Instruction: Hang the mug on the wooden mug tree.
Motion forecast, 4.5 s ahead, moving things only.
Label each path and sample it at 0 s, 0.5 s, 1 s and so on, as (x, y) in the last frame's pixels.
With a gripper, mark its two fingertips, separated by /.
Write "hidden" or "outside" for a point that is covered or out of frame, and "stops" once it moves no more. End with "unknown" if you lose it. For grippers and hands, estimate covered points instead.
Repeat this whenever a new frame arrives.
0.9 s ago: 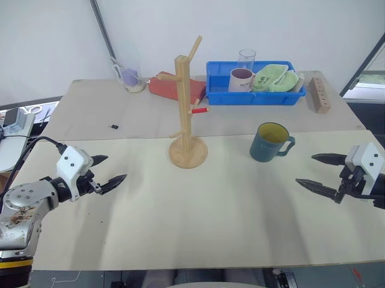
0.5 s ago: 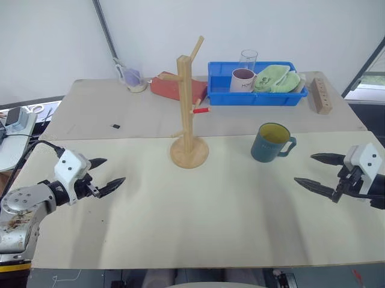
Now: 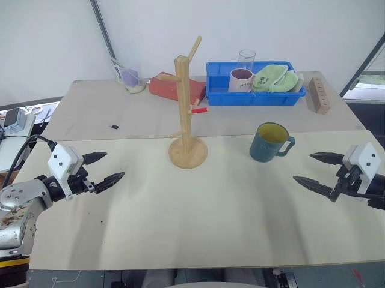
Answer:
teal mug with yellow interior: (270, 142) (270, 142) (269, 142) (268, 142) (266, 141) (268, 141) (245, 148) (215, 140) (205, 129) (197, 128)
left gripper: (107, 154)/(125, 172) (181, 145)/(185, 182) (206, 148)/(208, 184) (221, 151)/(221, 187) (220, 151)/(220, 187) (217, 146)/(218, 181) (174, 139)/(182, 169) (155, 135)/(169, 163) (157, 135)/(172, 161) (162, 131)/(178, 157)
right gripper: (310, 155)/(293, 176) (324, 154)/(296, 163) (311, 151)/(285, 156) (300, 149)/(276, 150) (293, 148)/(276, 148) (284, 148)/(278, 150) (256, 133)/(254, 136) (218, 112)/(217, 115) (206, 100)/(205, 103) (199, 93)/(201, 108)

